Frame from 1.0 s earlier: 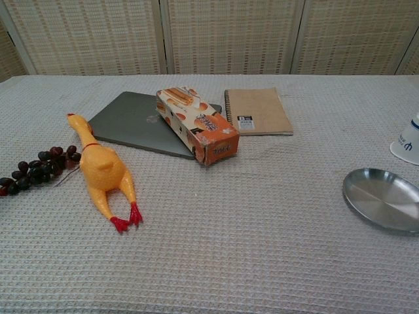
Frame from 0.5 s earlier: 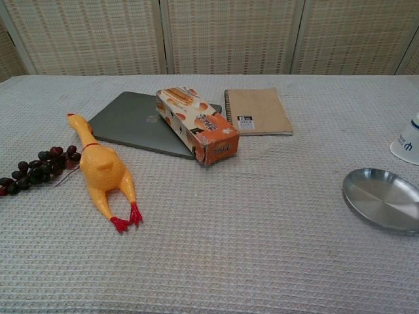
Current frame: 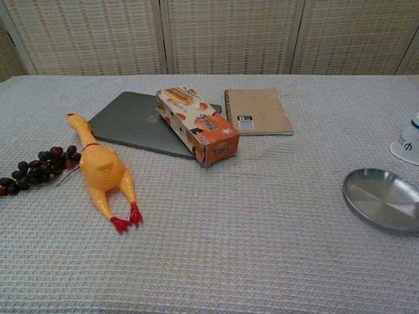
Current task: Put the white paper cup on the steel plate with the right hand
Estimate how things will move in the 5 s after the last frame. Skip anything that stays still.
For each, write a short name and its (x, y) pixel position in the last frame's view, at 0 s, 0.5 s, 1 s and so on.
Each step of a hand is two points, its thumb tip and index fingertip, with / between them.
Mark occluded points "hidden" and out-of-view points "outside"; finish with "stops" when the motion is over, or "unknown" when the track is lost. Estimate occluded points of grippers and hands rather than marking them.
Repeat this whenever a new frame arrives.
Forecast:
white paper cup: (416, 139) (416, 139) (416, 139) (416, 139) (416, 139) (416, 139) (416, 139) (416, 139) (414, 142) (394, 152) (386, 172)
white die: hidden hidden hidden hidden (407, 193) (367, 199) (367, 199) (367, 199) (367, 199) (367, 199) hidden
right robot hand: outside outside outside outside (414, 178)/(386, 131) (418, 145)/(390, 110) (418, 135)/(408, 104) (418, 138)/(406, 127) (410, 142)/(410, 134) (386, 154)/(385, 145) (376, 177)/(374, 168)

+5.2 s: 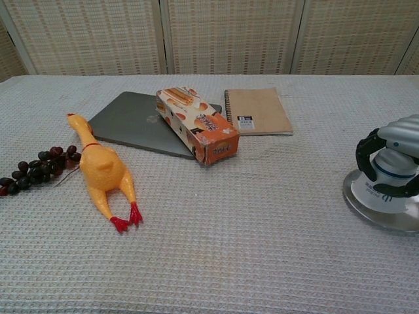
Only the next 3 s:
white paper cup: (386, 181) (384, 178) (395, 191) (399, 196) (399, 195) (400, 160) hidden
right robot hand: (375, 188)/(373, 179) (368, 183)/(371, 176) (378, 194)/(384, 187) (383, 198)/(390, 192) (383, 197)/(390, 190) (381, 158)/(389, 152) outside

